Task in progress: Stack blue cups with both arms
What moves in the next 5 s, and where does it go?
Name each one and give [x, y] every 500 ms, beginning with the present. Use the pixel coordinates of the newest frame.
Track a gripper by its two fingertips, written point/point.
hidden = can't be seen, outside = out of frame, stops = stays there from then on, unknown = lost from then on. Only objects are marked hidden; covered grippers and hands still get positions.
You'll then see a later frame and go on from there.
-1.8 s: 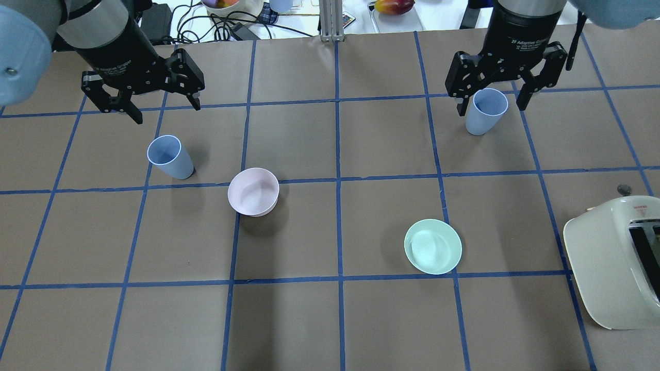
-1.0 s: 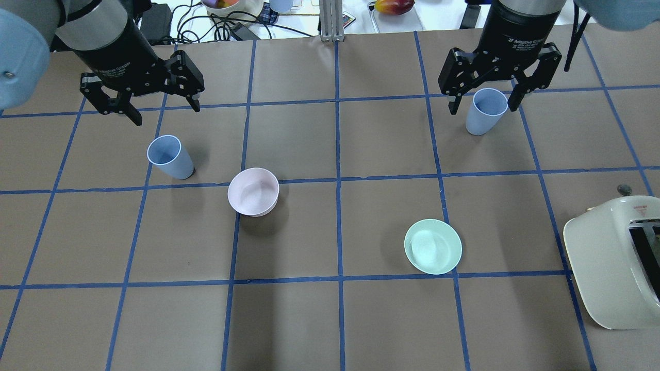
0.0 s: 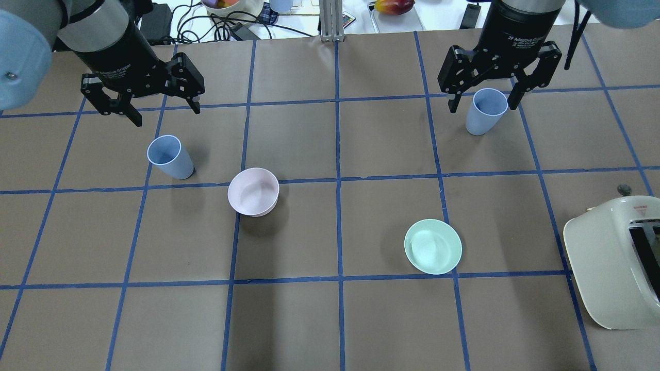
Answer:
blue cup: [170, 157] [170, 157] [170, 157] [170, 157] [170, 157] [172, 149] [199, 125] [266, 115] [317, 119] [332, 124] [335, 124]
blue cup: [486, 111] [486, 111] [486, 111] [486, 111] [486, 111] [486, 111] [486, 111] [487, 112] [491, 114] [492, 106] [472, 90]
robot's left gripper: [144, 122]/[196, 110] [143, 119]/[196, 108] [163, 122]/[208, 114] [162, 141]/[201, 136] [169, 153]/[198, 150] [184, 146]/[186, 146] [217, 112]/[219, 112] [279, 96]/[281, 95] [334, 110]/[335, 109] [342, 120]/[346, 119] [309, 97]/[338, 86]
robot's right gripper: [453, 109]/[508, 107] [454, 110]/[508, 107] [453, 107]/[507, 105] [471, 97]/[522, 96] [485, 84]/[526, 80] [490, 87]/[525, 79] [494, 103]/[527, 96] [490, 115]/[520, 109] [503, 117]/[507, 116] [504, 106]/[506, 106] [488, 88]/[490, 88]

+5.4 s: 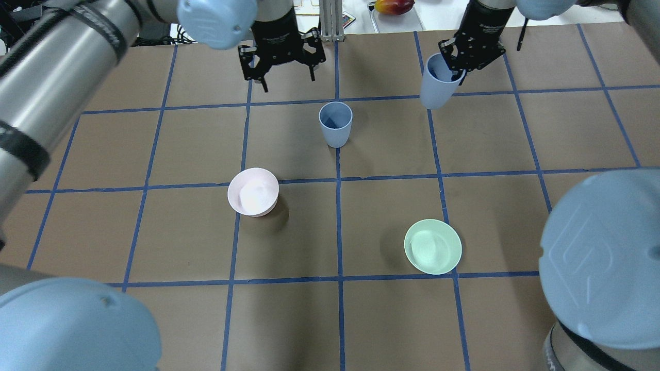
blue cup: [440, 81] [365, 90] [340, 94] [337, 98] [336, 101] [336, 96] [337, 103] [336, 111] stops
robot's left gripper: [255, 89]/[299, 79] [178, 117]/[234, 106] [160, 127]/[213, 115] [159, 115]/[212, 106] stops
robot's right gripper: [446, 83]/[448, 83] [379, 93]/[381, 93] [355, 97]/[357, 97] [352, 105]/[355, 105] [350, 101]/[352, 102] [353, 101]/[355, 101] [346, 101]/[362, 104] [344, 84]/[384, 92] [397, 71]/[443, 75] [449, 102]/[502, 101] [457, 115]/[513, 113]

